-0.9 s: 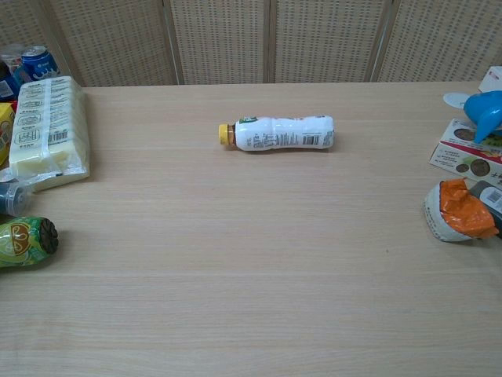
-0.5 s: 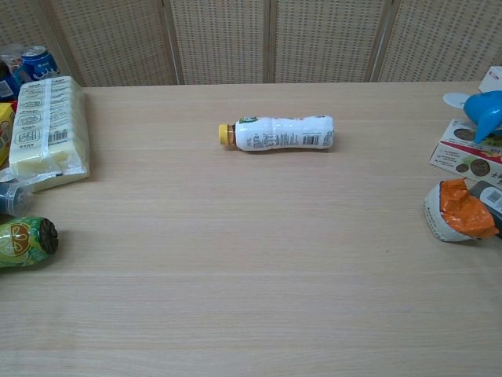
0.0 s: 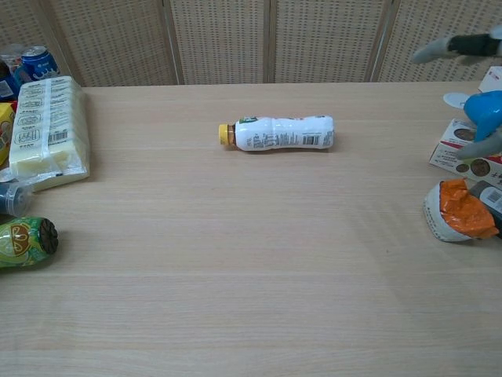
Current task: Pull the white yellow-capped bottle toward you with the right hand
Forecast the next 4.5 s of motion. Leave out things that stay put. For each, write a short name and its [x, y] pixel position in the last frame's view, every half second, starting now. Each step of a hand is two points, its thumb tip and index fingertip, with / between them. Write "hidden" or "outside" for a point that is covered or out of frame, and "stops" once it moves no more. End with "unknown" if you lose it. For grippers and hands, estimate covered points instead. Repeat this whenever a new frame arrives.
white yellow-capped bottle: [279, 134] [279, 134] [279, 134] [279, 134] [287, 149] [297, 169] [308, 190] [312, 198] [309, 191] [304, 177]
green-labelled bottle: [24, 242] [24, 242] [23, 245] [22, 250] stops
right robot hand: [457, 155]/[412, 60] [352, 141]/[315, 79] [311, 149]/[281, 96] [291, 164]/[263, 113] [307, 184]/[270, 131] [320, 183]/[282, 129] [331, 200]/[295, 142] [331, 212]/[306, 166] [326, 208]/[310, 171] [318, 192]/[307, 156]

